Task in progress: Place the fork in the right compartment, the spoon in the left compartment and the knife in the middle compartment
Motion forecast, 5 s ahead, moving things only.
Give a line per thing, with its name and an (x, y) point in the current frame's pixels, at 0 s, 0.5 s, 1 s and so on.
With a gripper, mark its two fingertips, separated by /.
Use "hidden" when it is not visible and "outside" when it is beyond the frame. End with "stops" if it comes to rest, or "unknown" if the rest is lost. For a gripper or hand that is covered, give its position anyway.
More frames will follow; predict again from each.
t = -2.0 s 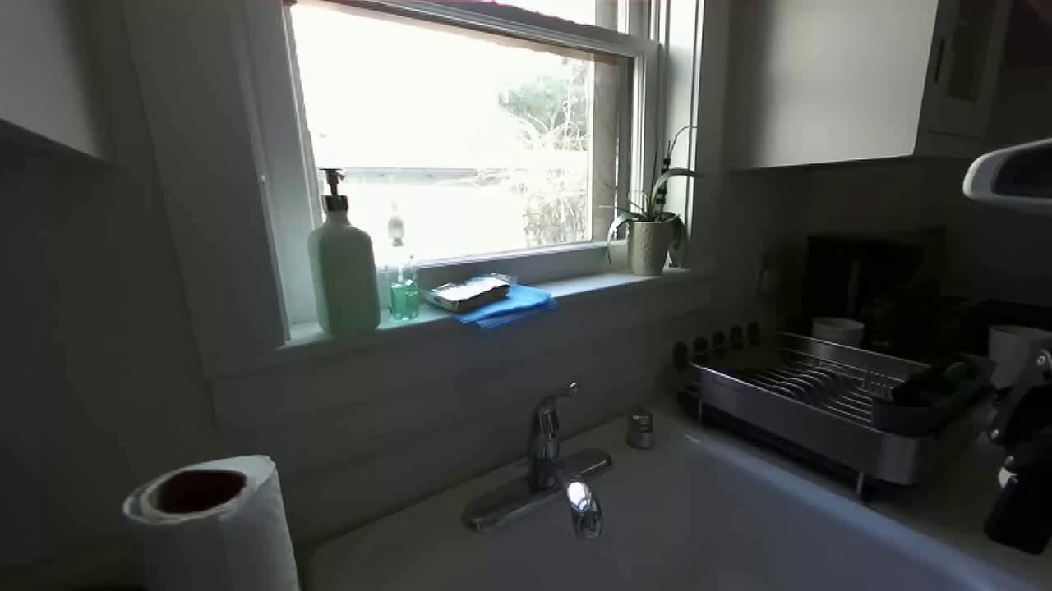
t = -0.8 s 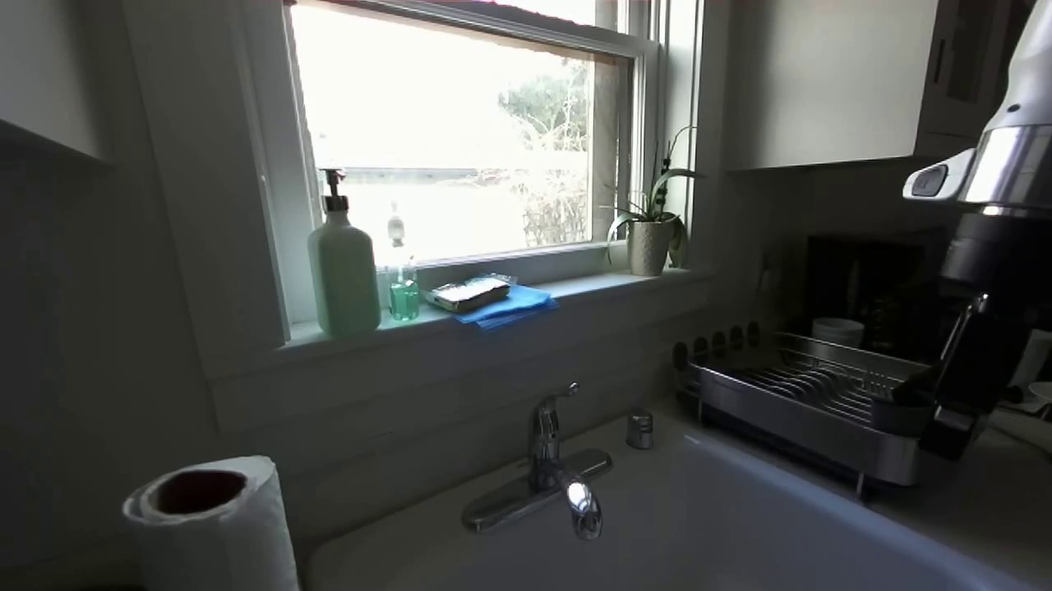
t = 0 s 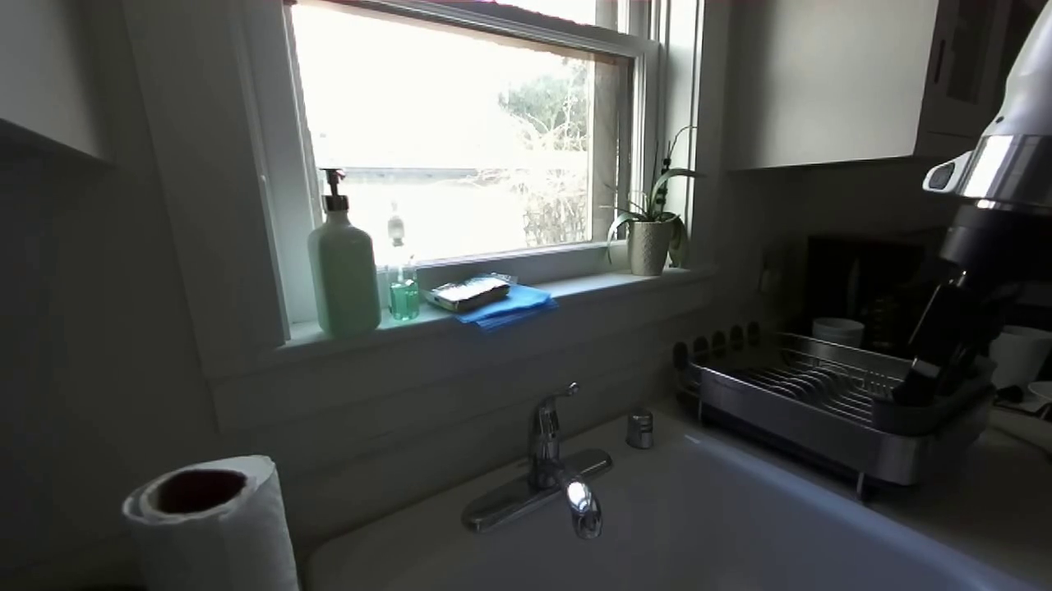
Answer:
metal fork: hidden hidden (896, 404) (896, 404) (896, 404) (897, 393) (903, 367) (917, 326) (932, 286) (961, 298) (990, 310)
black robot gripper: (897, 404)/(939, 404) (897, 399)/(937, 398) (895, 392)/(924, 384) (891, 394)/(911, 387) (887, 398)/(899, 392) (889, 378)/(899, 373) (901, 349)/(911, 345) (917, 294)/(927, 294) (935, 240)/(947, 243) (966, 253)/(978, 257) (997, 266)/(1008, 270)

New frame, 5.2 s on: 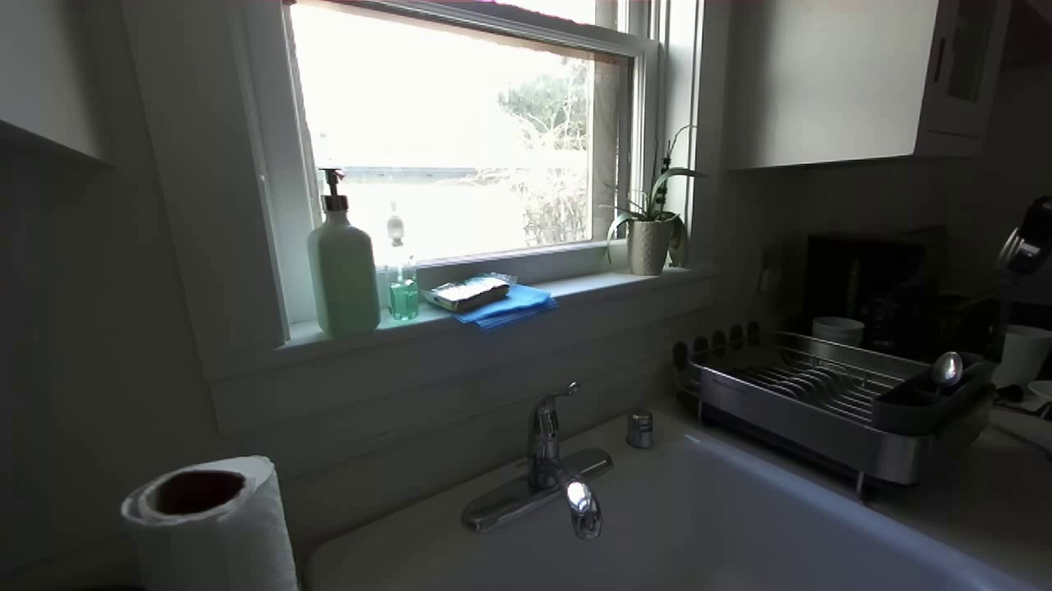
metal fork: (1001, 315) (995, 317) (988, 319) (970, 337) (959, 352) (952, 363) (948, 366) hidden hidden hidden hidden
black robot gripper: (1009, 271)/(1021, 276) (1002, 274)/(1014, 279) (996, 276)/(1007, 281) (973, 301)/(985, 306) (959, 324)/(971, 328) (948, 340)/(961, 343) (940, 345)/(958, 348) (930, 350)/(970, 356) (931, 359)/(973, 362) (936, 362)/(970, 362) (941, 363)/(964, 362)

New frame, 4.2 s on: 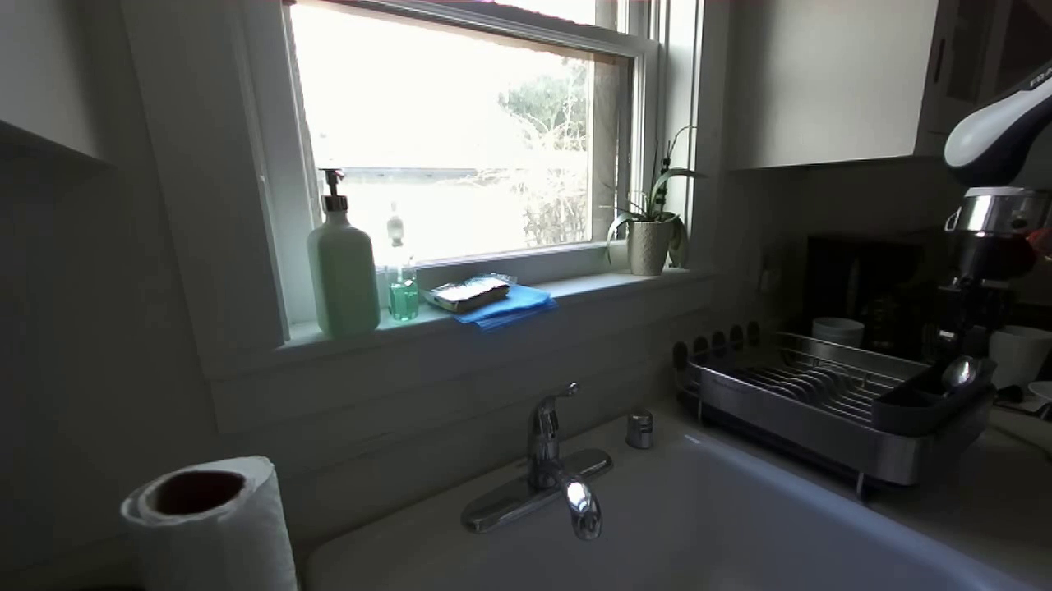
metal spoon: (944, 394) (942, 391) (941, 388) (941, 372) (947, 343) (956, 309) (937, 299) (924, 335) (926, 363) (923, 385) (913, 397)
black robot gripper: (934, 361)/(973, 363) (938, 362)/(967, 362) (943, 364)/(961, 362) (945, 350)/(958, 347) (952, 314)/(966, 312) (962, 272)/(976, 270) (943, 258)/(956, 256) (927, 293)/(940, 291) (926, 326)/(939, 324) (921, 352)/(934, 351) (907, 366)/(920, 365)

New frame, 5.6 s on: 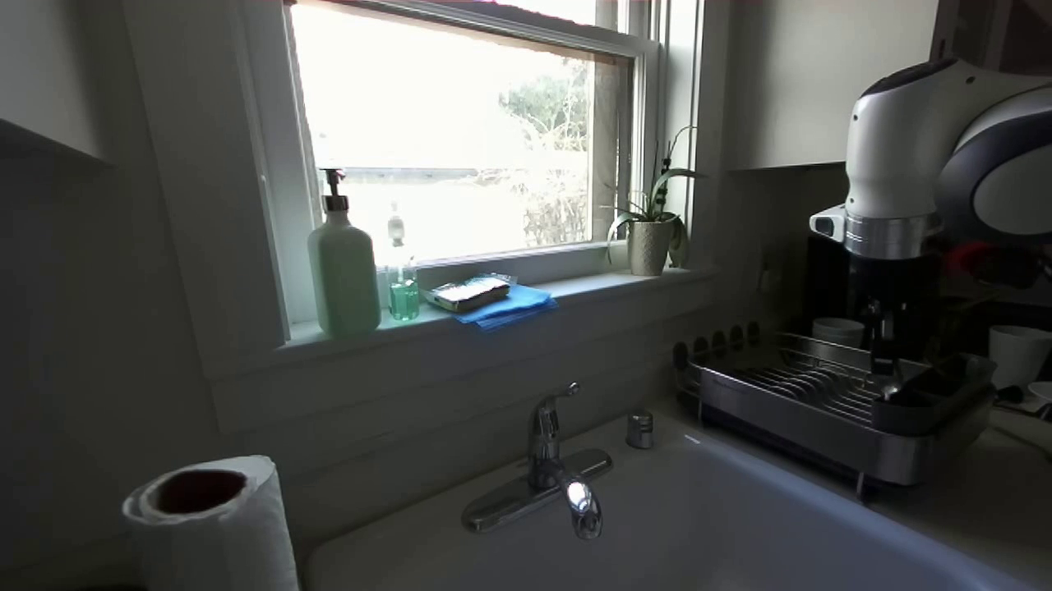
green plastic knife: hidden hidden hidden hidden hidden hidden hidden hidden (973, 378) (982, 352) (982, 311)
black robot gripper: (879, 389)/(893, 386) (875, 394)/(897, 389) (904, 364)/(929, 373) (956, 346)/(986, 354) (962, 350)/(991, 357) (952, 359)/(981, 365) (955, 369)/(979, 375) (972, 365)/(985, 370) (986, 350)/(998, 355) (1001, 322)/(1013, 326) (1010, 277)/(1021, 282)

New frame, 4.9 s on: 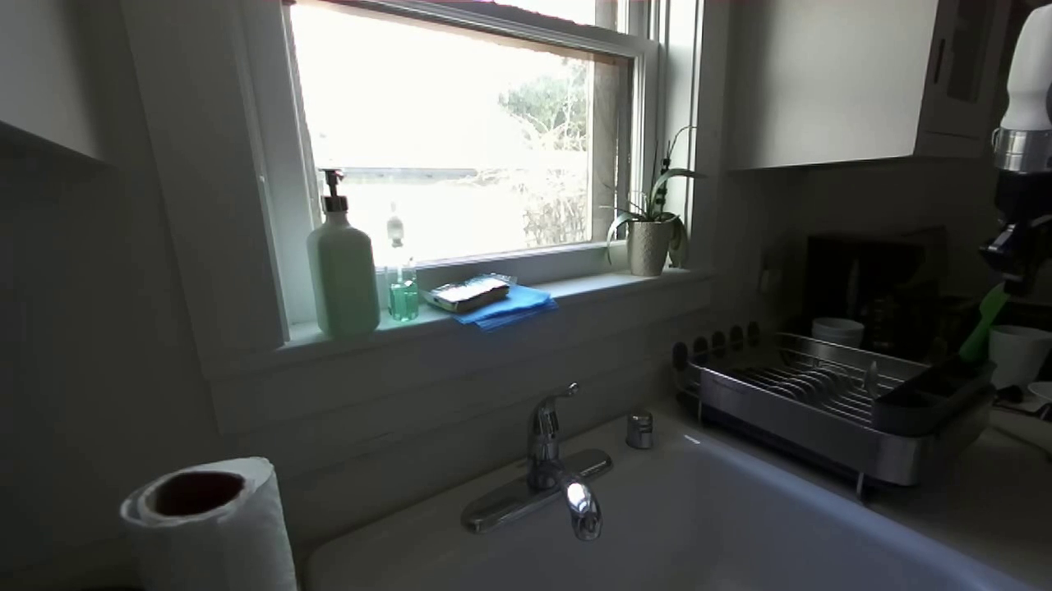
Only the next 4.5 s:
green plastic knife: (983, 325) (980, 271) (973, 287) (966, 307) (961, 326) (970, 336) (956, 355) (947, 371) (942, 385) (939, 397)
black robot gripper: (1008, 291)/(1019, 295) (1015, 238)/(1027, 243) (1008, 250)/(1020, 254) (999, 265)/(1011, 269) (992, 281)/(1005, 284) (996, 294)/(1009, 297) (974, 319)/(988, 321) (962, 323)/(980, 322) (963, 304)/(988, 297) (963, 287)/(996, 274)

